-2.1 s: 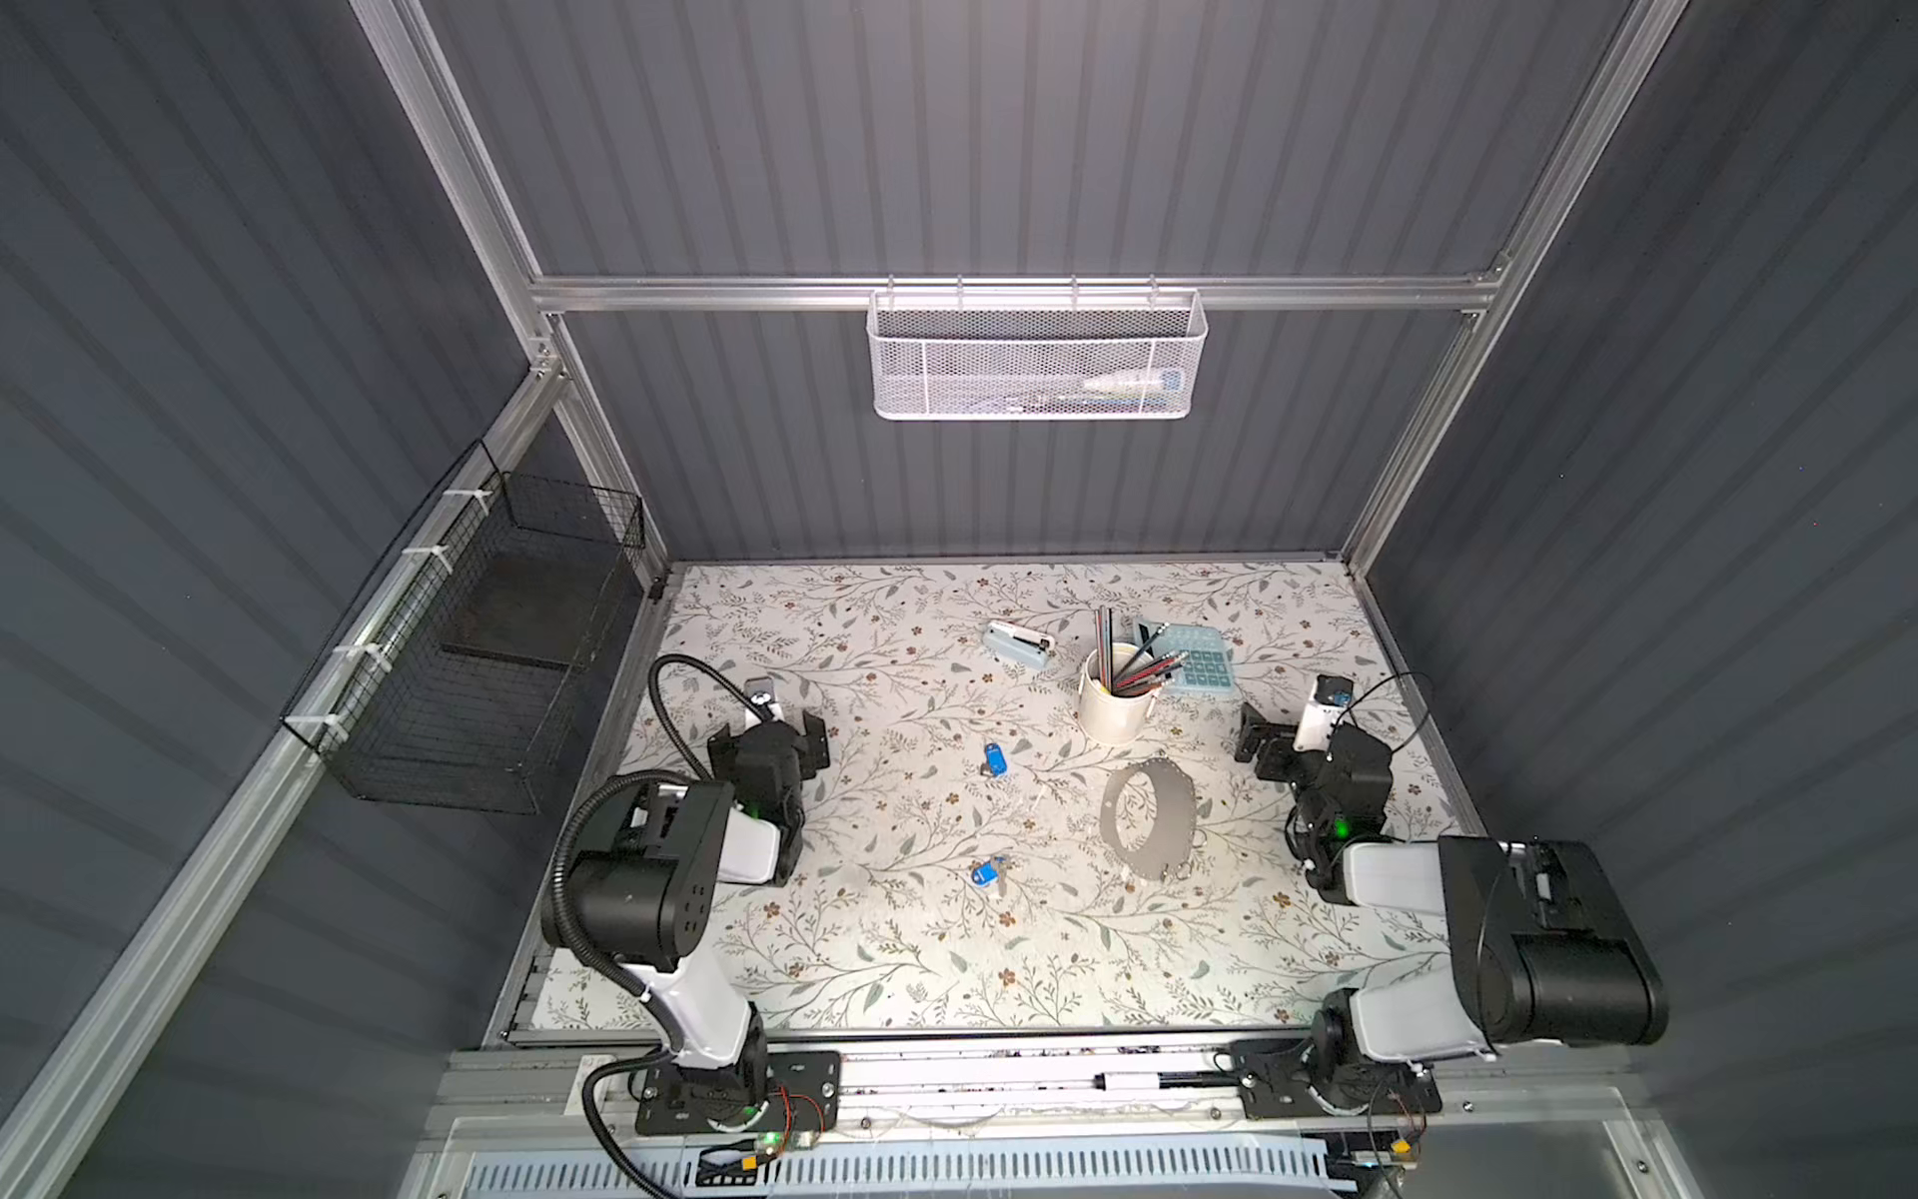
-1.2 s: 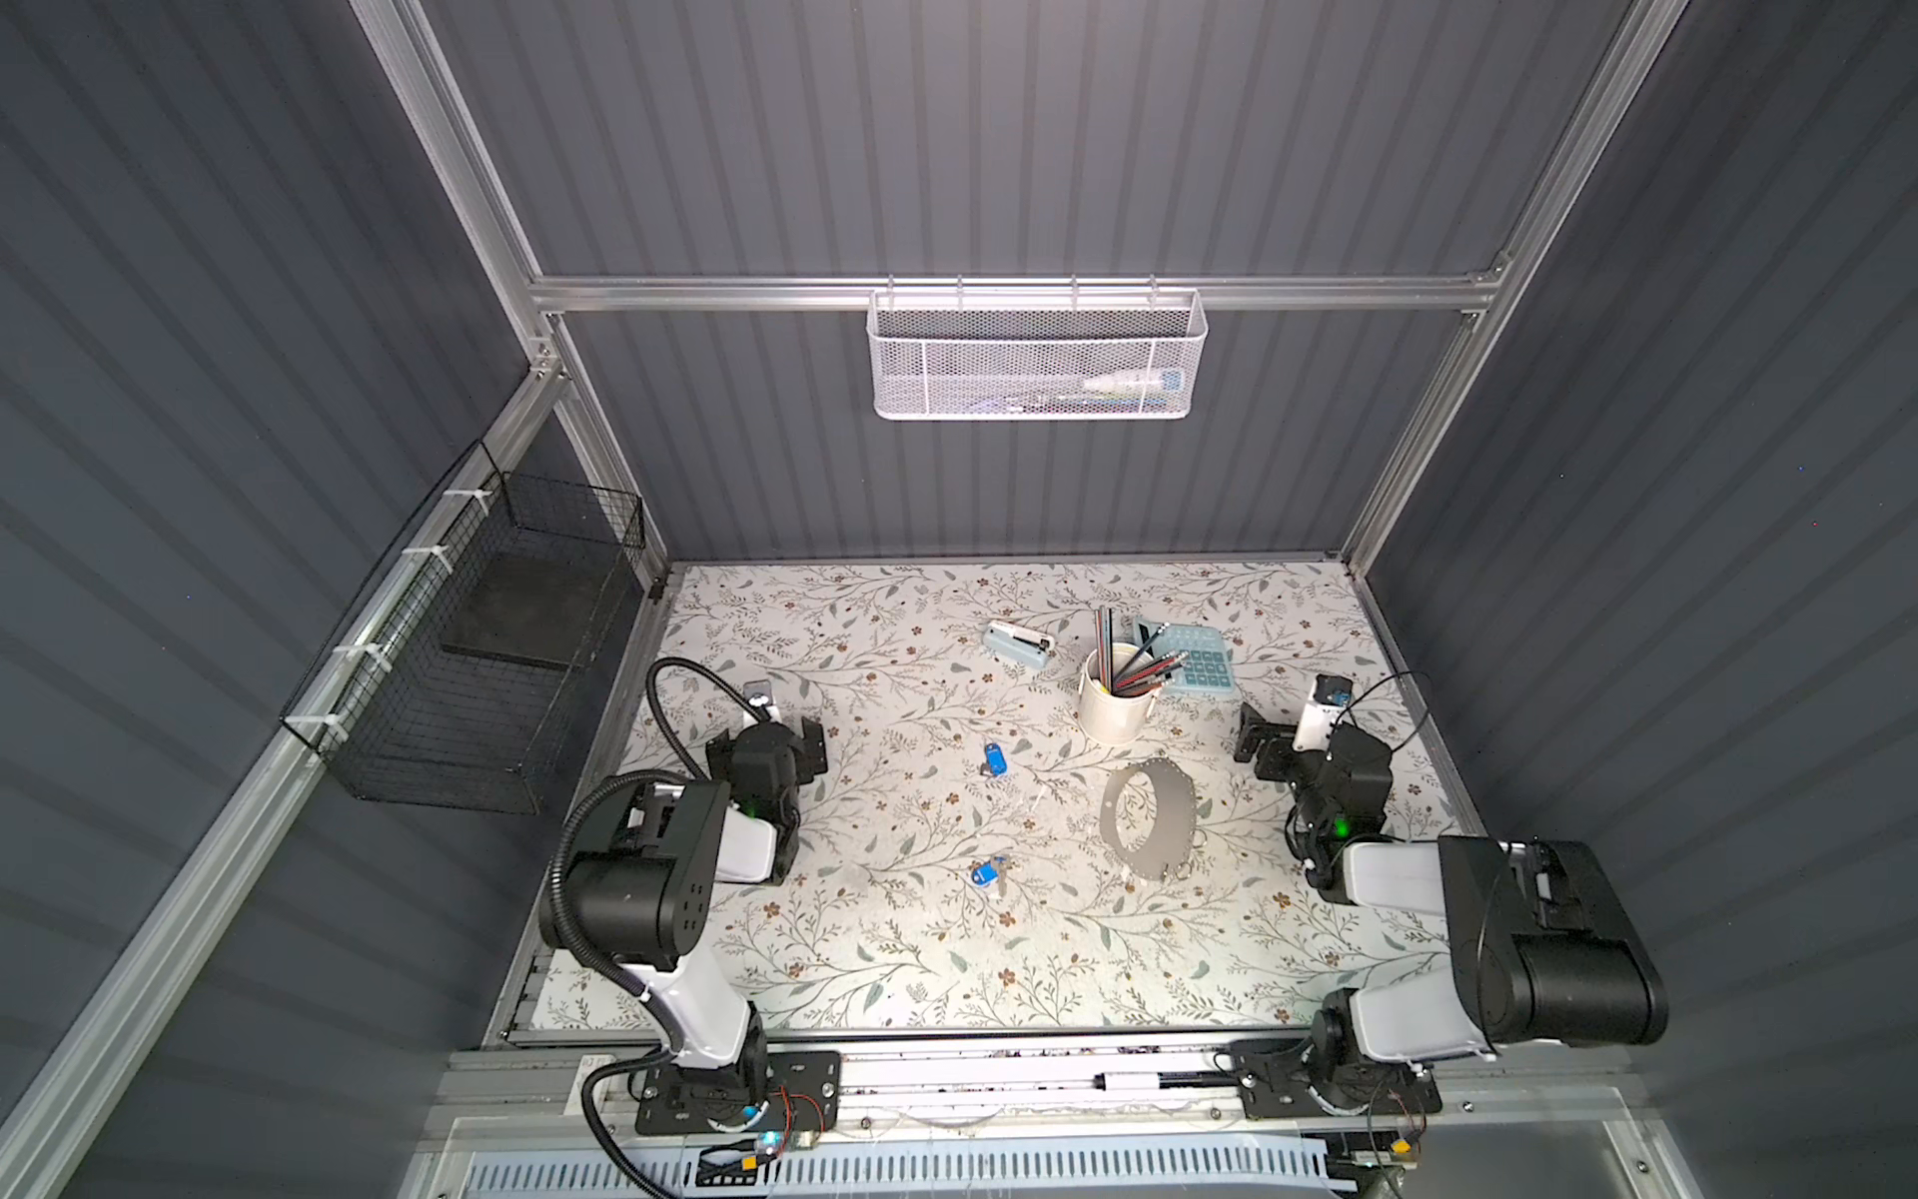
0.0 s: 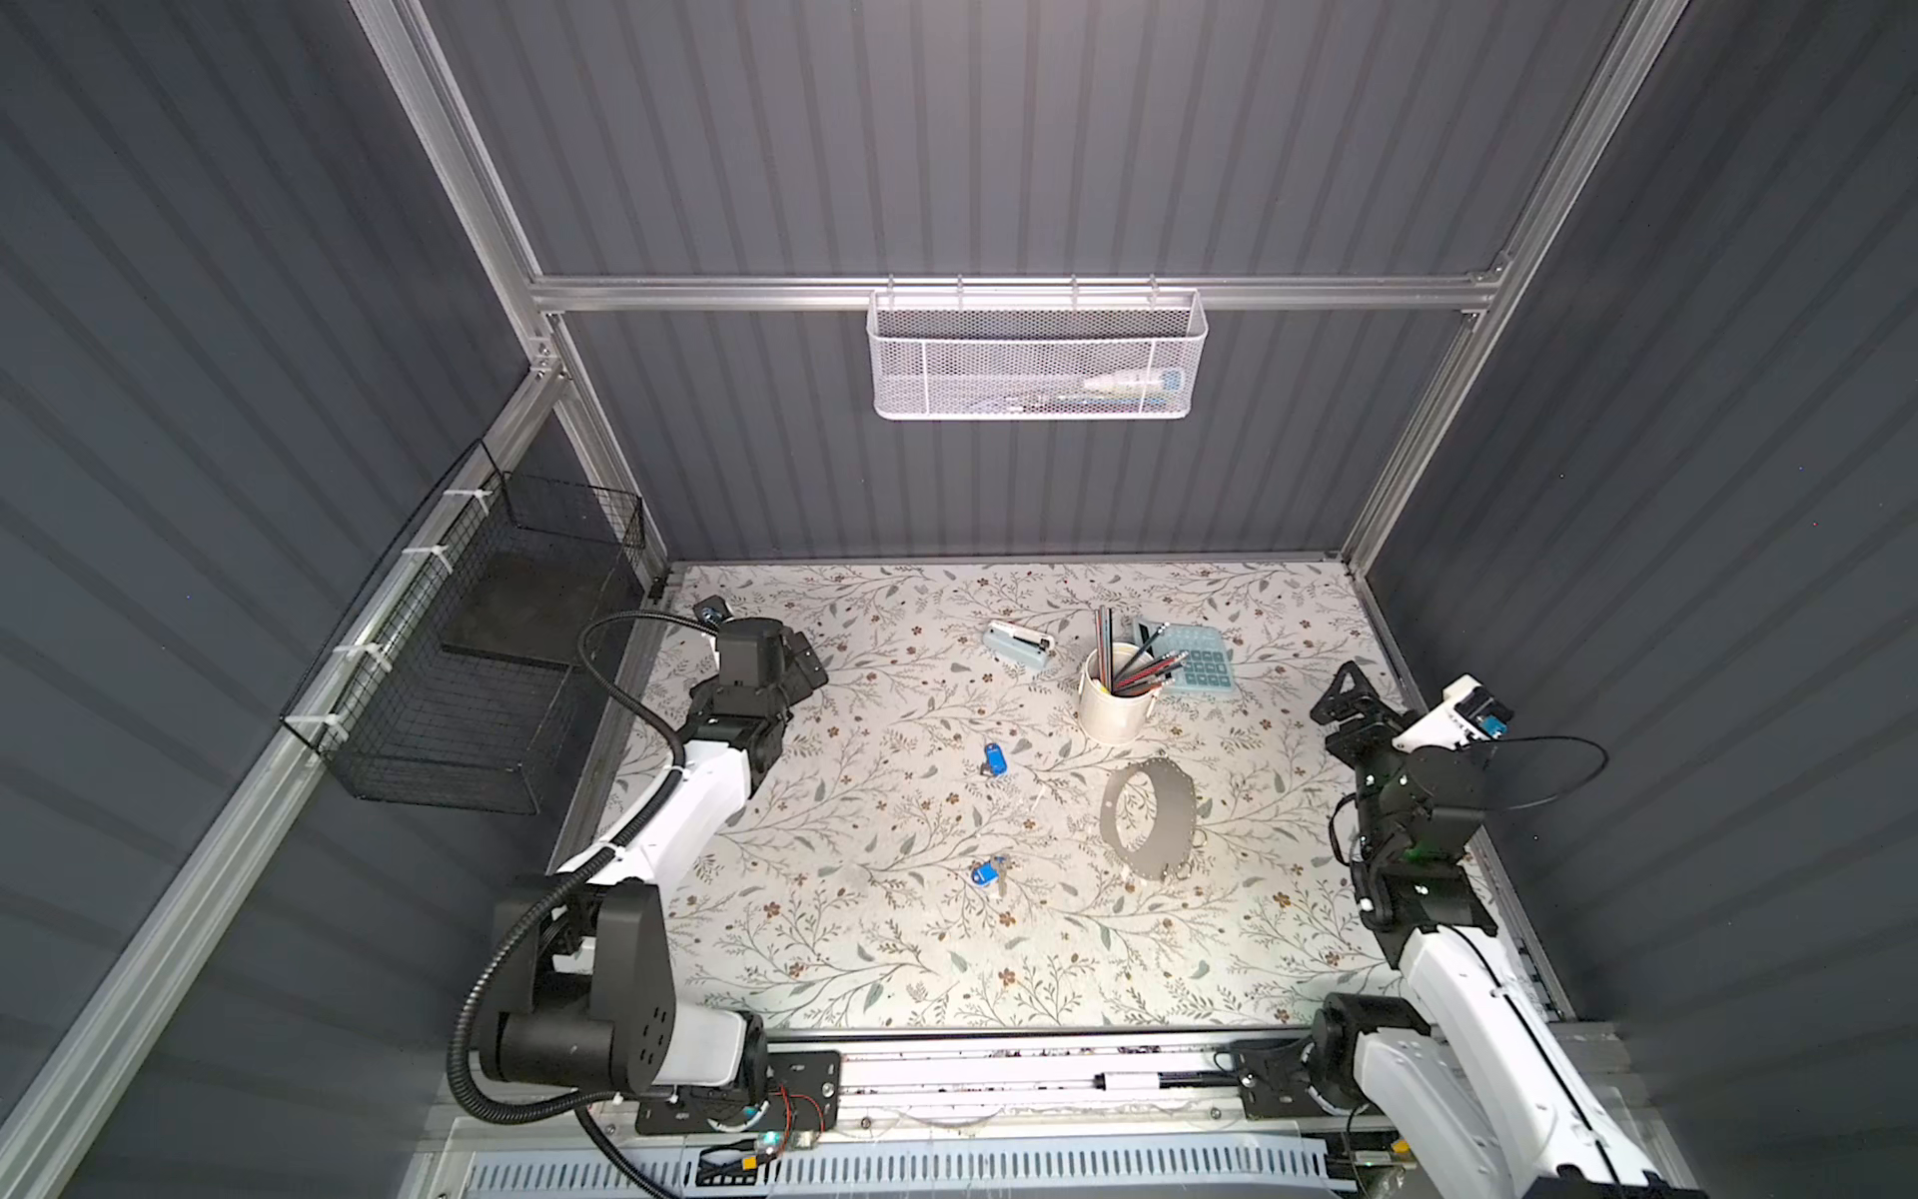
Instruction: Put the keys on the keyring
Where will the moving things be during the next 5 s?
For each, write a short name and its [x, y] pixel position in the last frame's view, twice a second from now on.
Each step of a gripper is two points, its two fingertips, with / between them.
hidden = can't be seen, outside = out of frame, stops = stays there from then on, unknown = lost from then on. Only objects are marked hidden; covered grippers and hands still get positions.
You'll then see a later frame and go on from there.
grey oval metal keyring plate: [1148, 815] [1148, 815] [1148, 815] [1146, 815] [1145, 815] [1145, 815] [1145, 823] [1139, 830] [1104, 793] [1088, 759] [1082, 754]
robot's left gripper: [732, 686]/[799, 651] [902, 773]/[948, 754] [948, 772]/[992, 762] [957, 770]/[1001, 761] [964, 769]/[1008, 760] [964, 767]/[1014, 760] [947, 740]/[998, 744] [958, 731]/[995, 736] [996, 712]/[1015, 719] [1036, 721]/[1047, 730] [1069, 723]/[1074, 734]
robot's right gripper: [1347, 666]/[1406, 712] [1199, 783]/[1242, 803] [1162, 855]/[1186, 864] [1160, 860]/[1171, 864] [1166, 862]/[1172, 864] [1171, 864]/[1173, 864] [1166, 821]/[1167, 821] [1134, 772]/[1136, 771] [1097, 739]/[1098, 738] stops

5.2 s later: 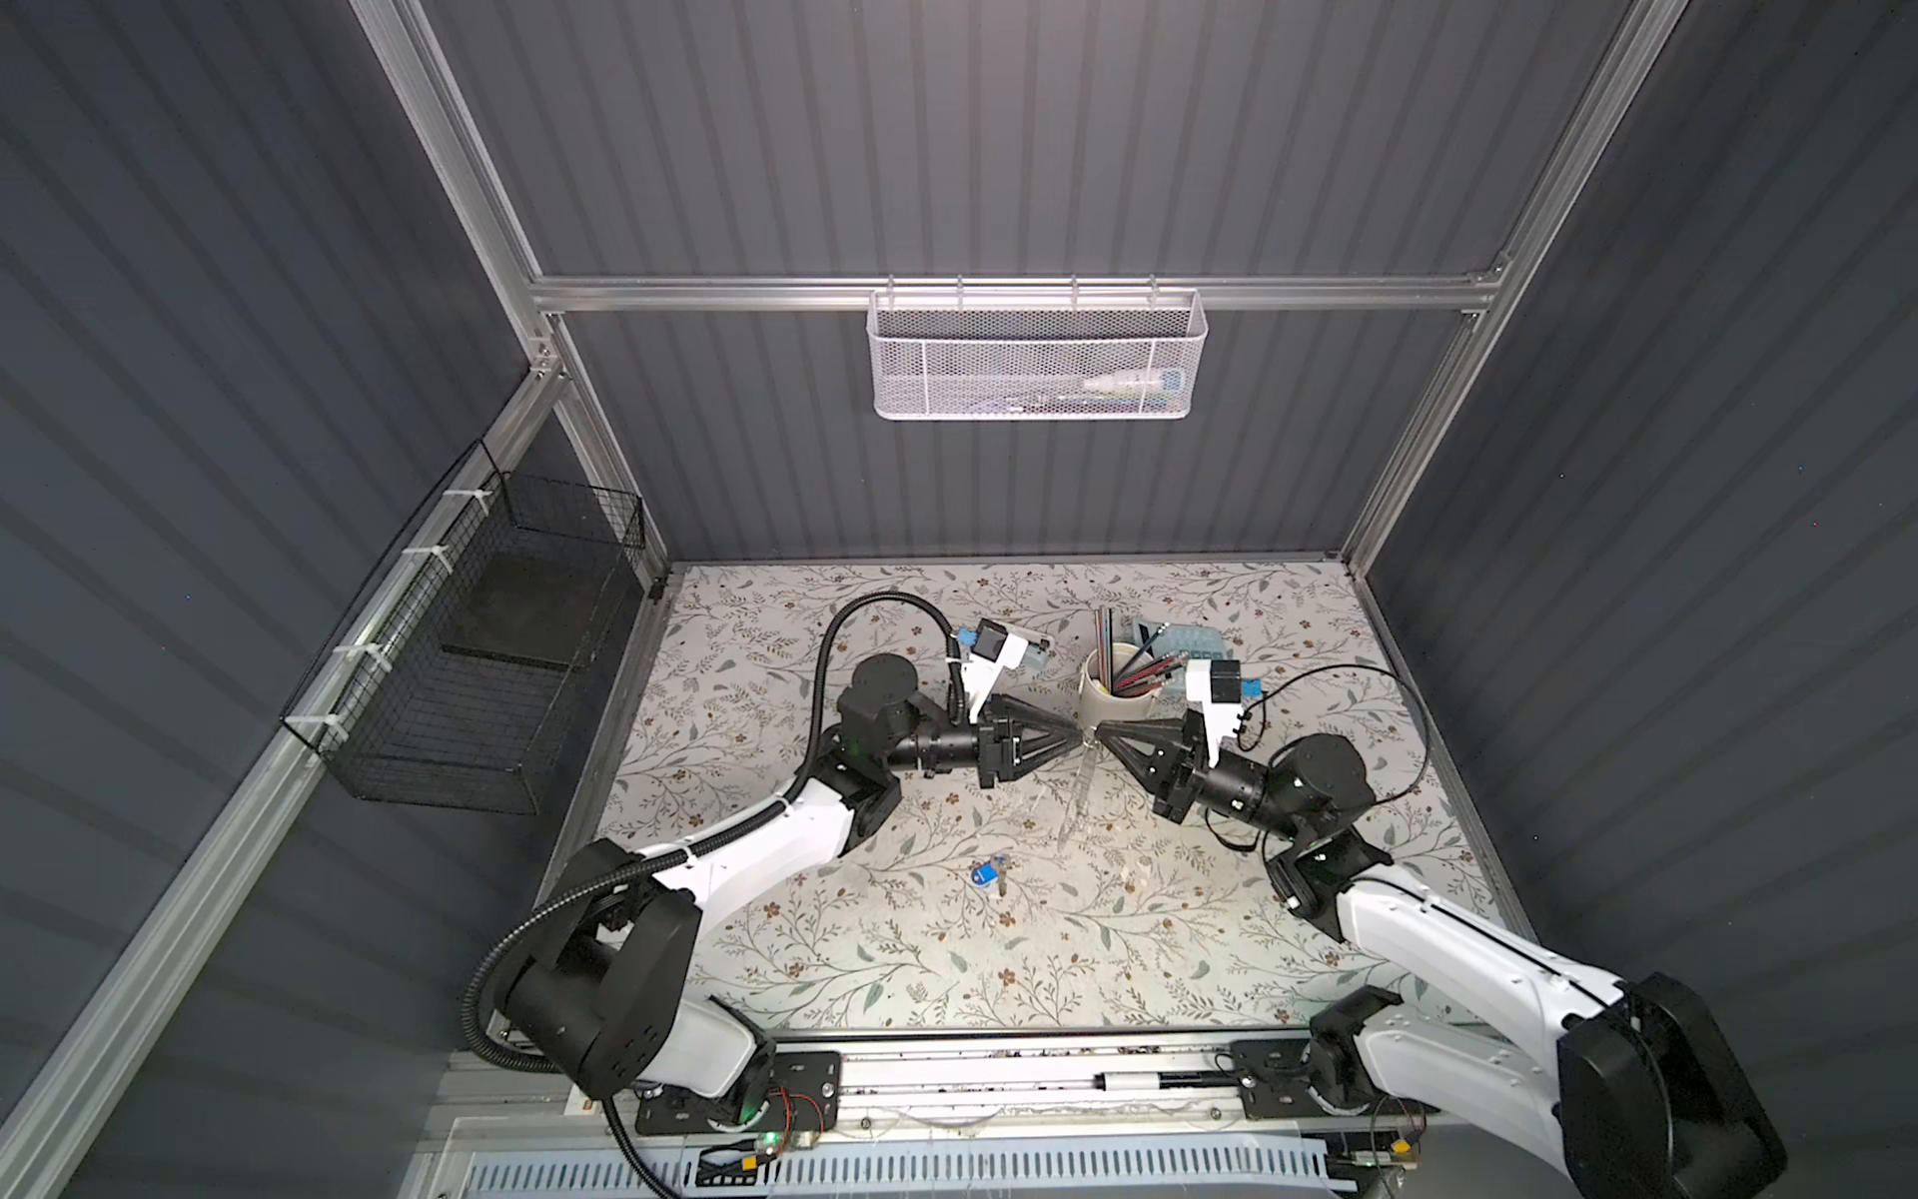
grey oval metal keyring plate: [1079, 752] [1073, 742] [1073, 741] [1070, 770] [1079, 755] [1094, 740] [1106, 731] [1115, 727] [1124, 725] [1098, 761] [1088, 773]
robot's left gripper: [1077, 730]/[1081, 739] [1088, 741]/[1090, 744] [1095, 742]/[1095, 742] [1080, 748]/[1080, 748] [1075, 728]/[1076, 729] [1079, 743]/[1079, 744] [1086, 755]/[1087, 756] [1089, 758]/[1090, 759] [1091, 760]/[1092, 761] [1025, 716]/[1041, 754] [1056, 723]/[1069, 753]
robot's right gripper: [1098, 730]/[1098, 729] [1099, 730]/[1099, 729] [1104, 729]/[1104, 727] [1132, 732]/[1143, 706] [1116, 759]/[1125, 727] [1109, 760]/[1115, 736] [1105, 764]/[1109, 743] stops

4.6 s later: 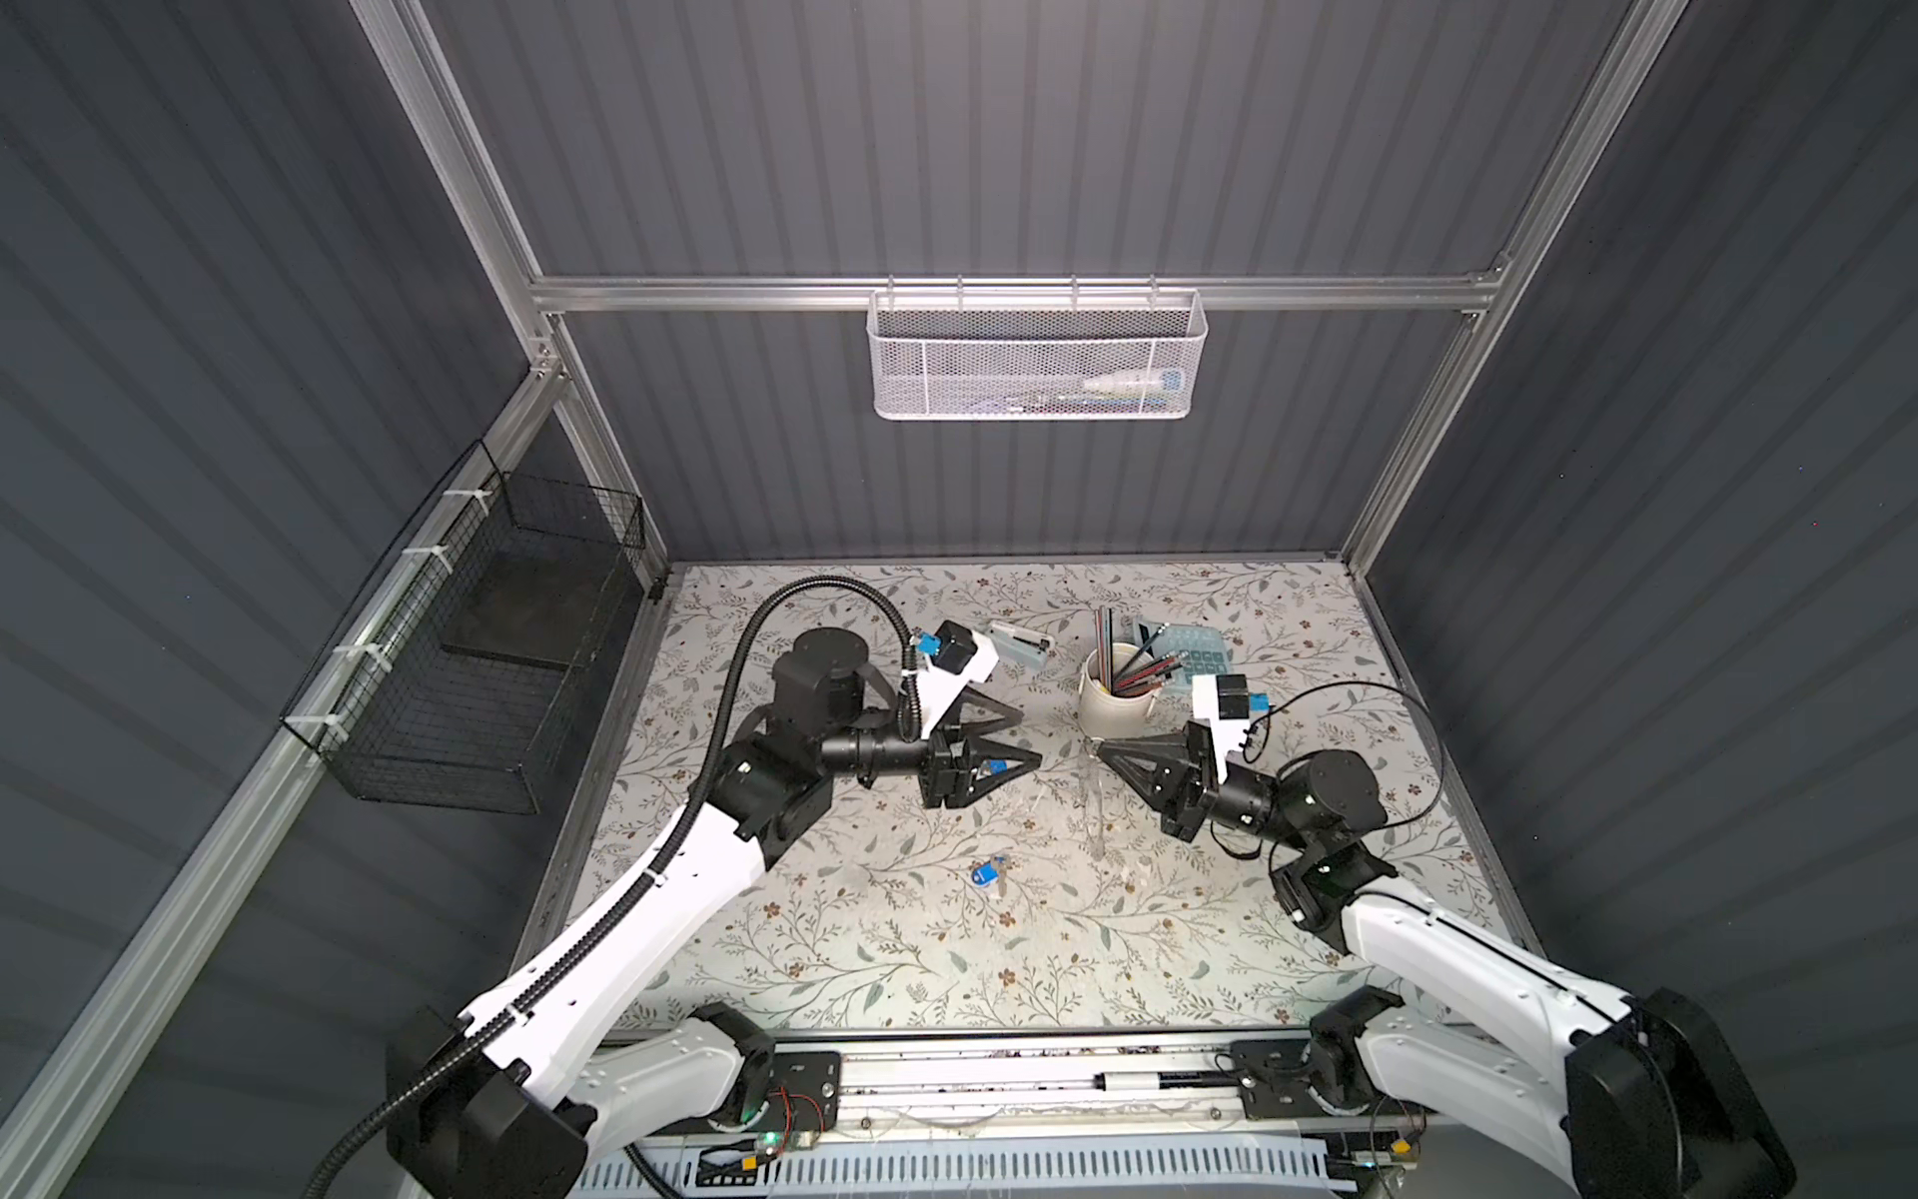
grey oval metal keyring plate: [1091, 770] [1088, 773] [1090, 773] [1092, 773] [1093, 770] [1088, 753] [1083, 736] [1081, 726] [1091, 743] [1103, 766] [1112, 786]
robot's left gripper: [1022, 719]/[1039, 759] [1066, 727]/[1078, 756] [1087, 743]/[1092, 755] [1091, 745]/[1091, 745] [1096, 741]/[1097, 742] [1088, 735]/[1088, 735] [1080, 691]/[1080, 692] [1077, 674]/[1077, 674] [1074, 703]/[1075, 704] [1095, 721]/[1095, 722] [1115, 746]/[1116, 747]
robot's right gripper: [1100, 750]/[1100, 748] [1099, 746]/[1099, 745] [1099, 746]/[1099, 745] [1099, 744]/[1099, 743] [1099, 745]/[1099, 744] [1141, 712]/[1148, 695] [1149, 698]/[1170, 688] stops

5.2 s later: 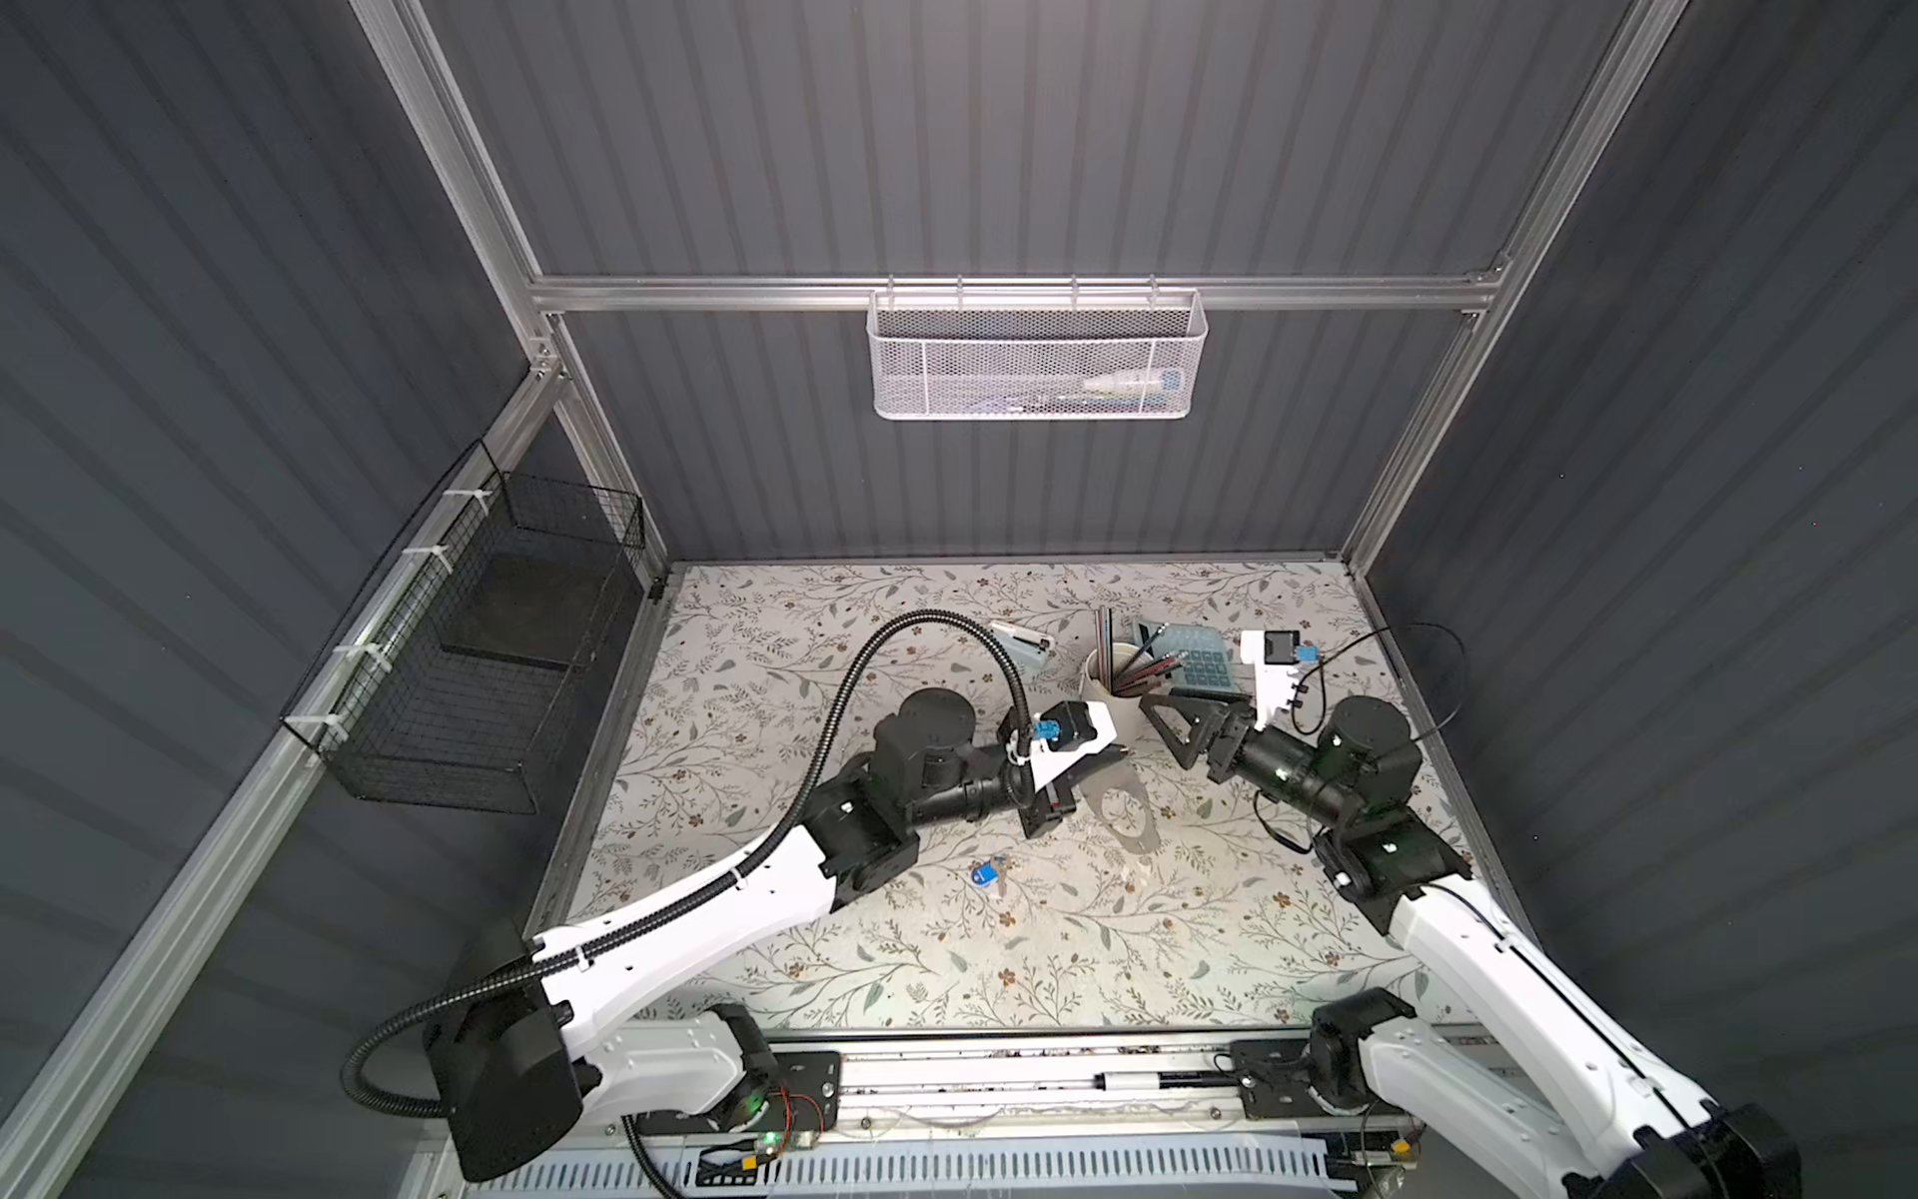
grey oval metal keyring plate: [1115, 794] [1100, 788] [1019, 739] [944, 744] [942, 767] [941, 768] [936, 770] [941, 770] [949, 770] [992, 767] [1021, 770]
blue-headed key: [983, 872] [983, 872] [983, 872] [983, 872] [983, 872] [983, 872] [983, 872] [1013, 843] [1050, 806] [1073, 779] [1061, 767]
robot's left gripper: [1121, 749]/[1121, 750] [1113, 743]/[1114, 744] [996, 661]/[997, 662] [920, 691]/[921, 692] [912, 704]/[913, 704] [912, 707]/[912, 707] [912, 708]/[912, 708] [912, 708]/[913, 708] [926, 715]/[927, 716] [973, 718]/[974, 719] [1027, 739]/[1028, 740]
robot's right gripper: [1144, 699]/[1171, 693] [1147, 701]/[1178, 697] [1121, 737]/[1158, 731] [1034, 849]/[1069, 829] [1001, 868]/[1023, 850] [998, 867]/[1013, 855] [1004, 865]/[1013, 856] [1009, 858]/[1010, 857] [1043, 816]/[1044, 815] [1083, 759]/[1084, 758] [1067, 752]/[1068, 751]

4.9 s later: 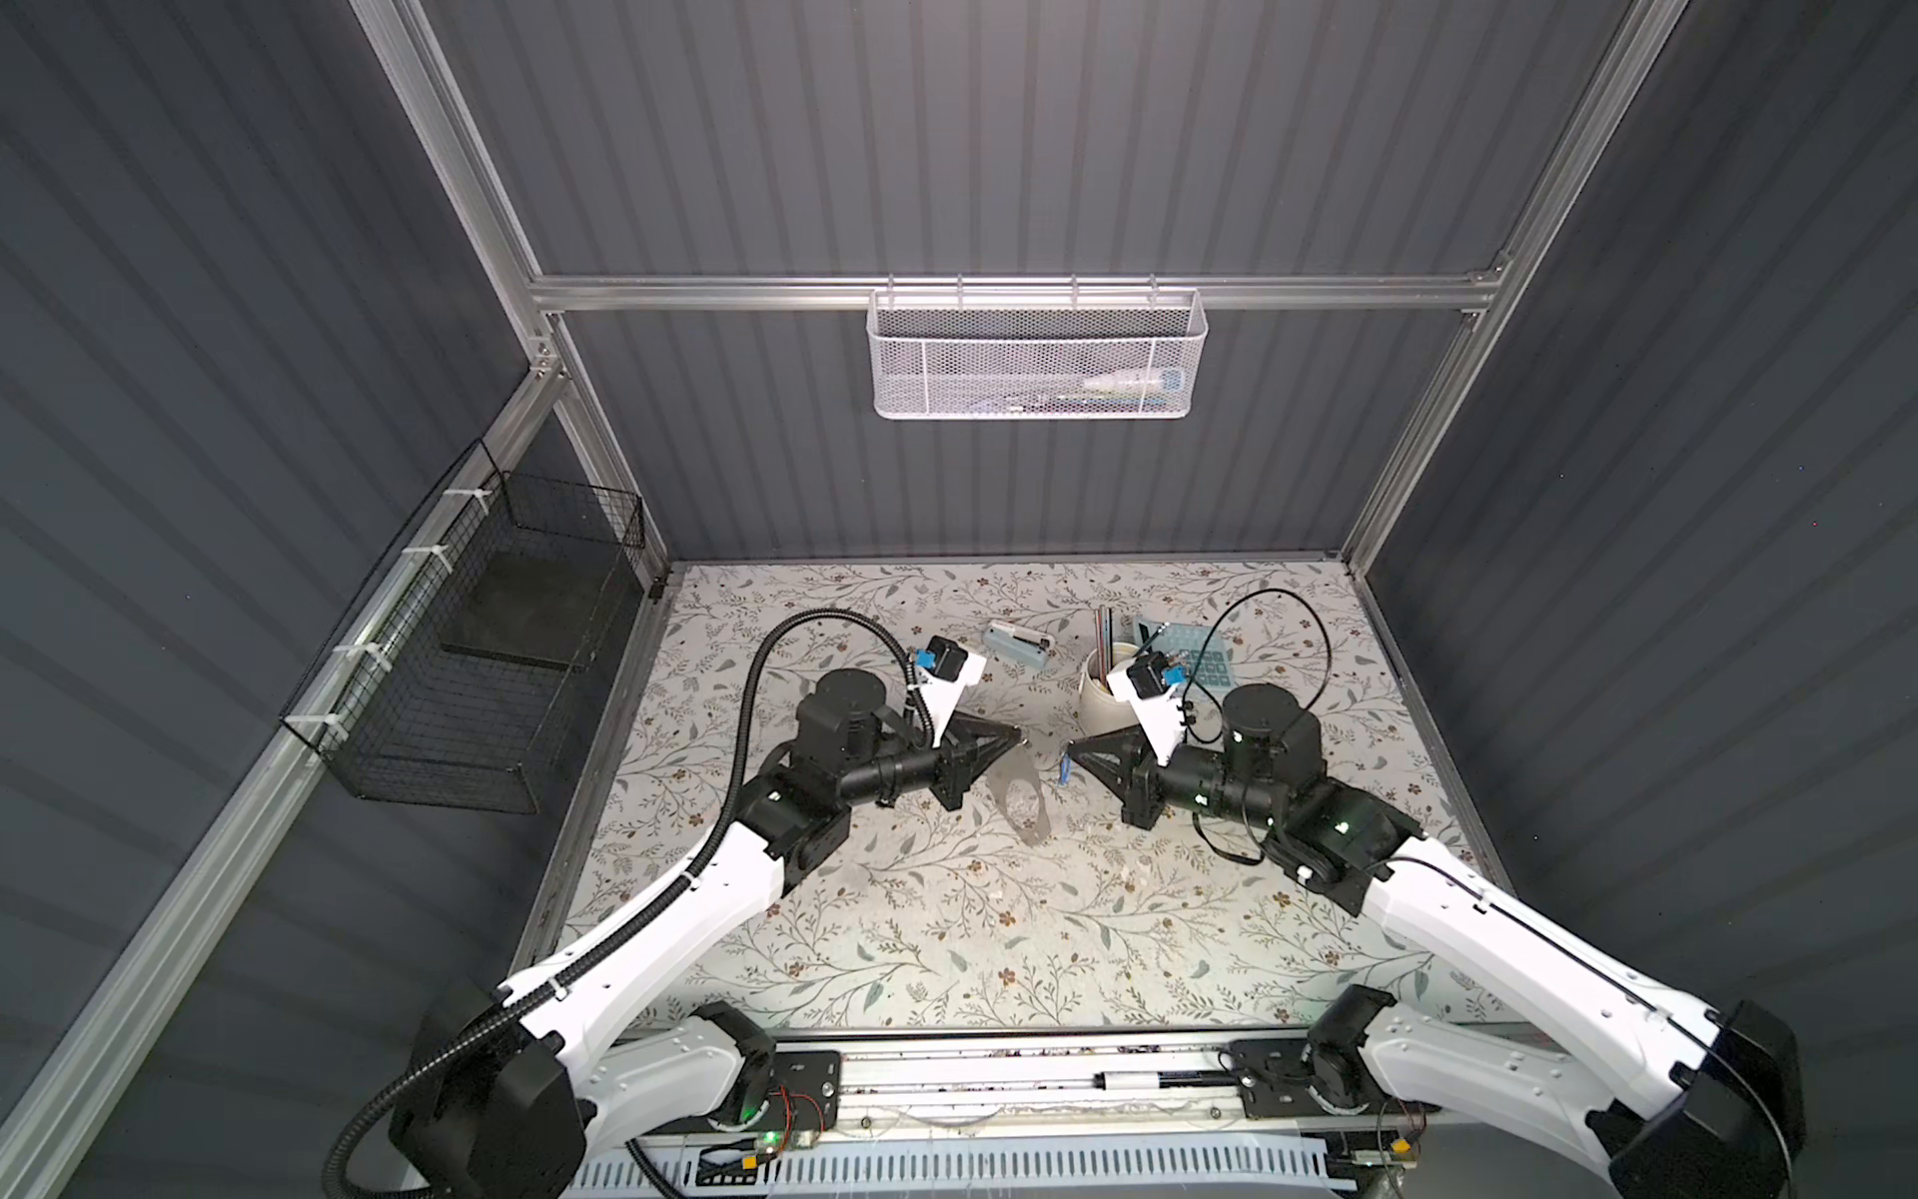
grey oval metal keyring plate: [1019, 773] [1031, 758] [1061, 773] [1049, 761] [1051, 768] [1037, 767] [1055, 770] [1055, 758] stops

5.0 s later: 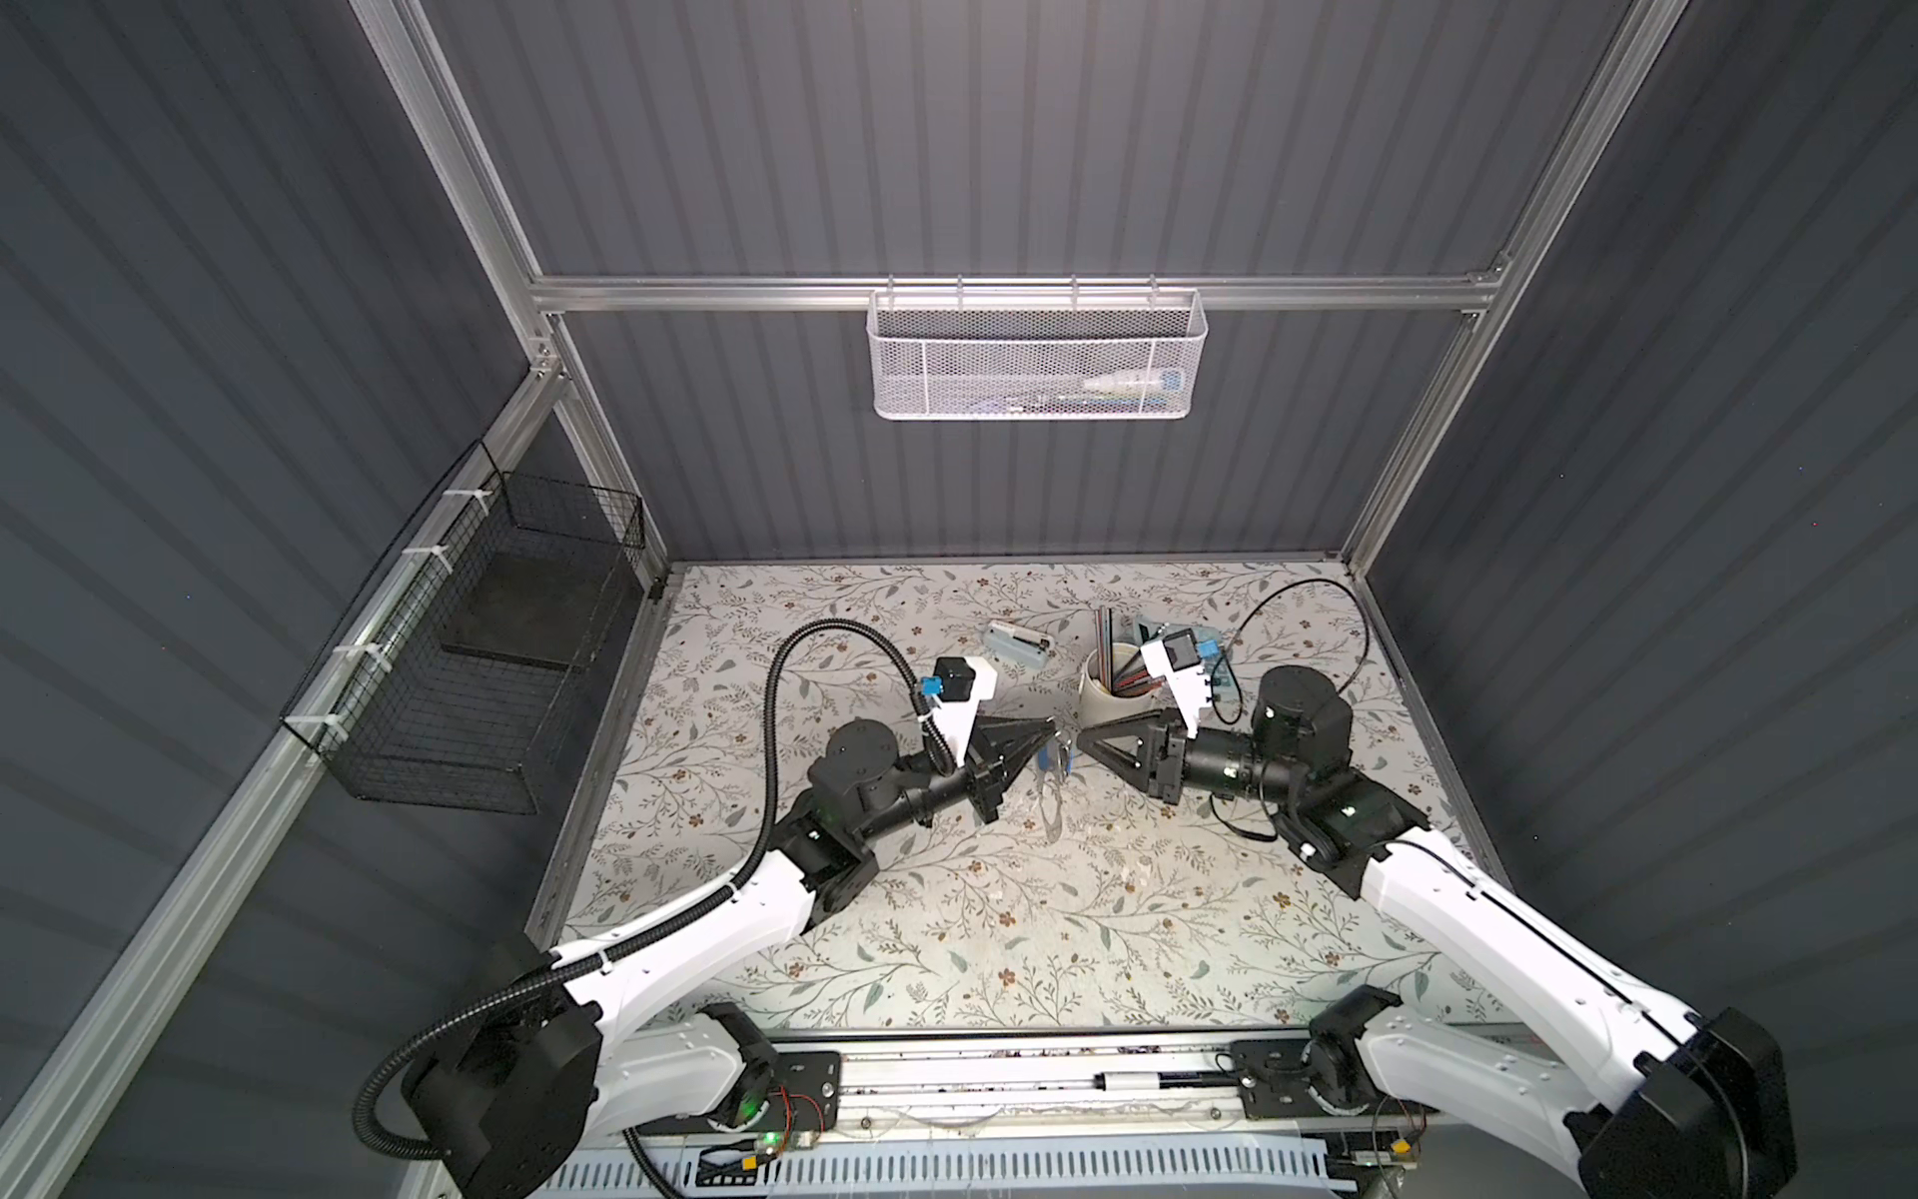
robot's left gripper: [1052, 725]/[1052, 726] [1059, 733]/[1060, 734] [1063, 734]/[1063, 735] [1064, 733]/[1065, 733] [1064, 732]/[1065, 733] [1064, 731]/[1064, 732] [1059, 734]/[1062, 737] [1018, 706]/[1033, 725] [1039, 696]/[1050, 720] [1074, 721]/[1080, 735] [1072, 729]/[1074, 733]

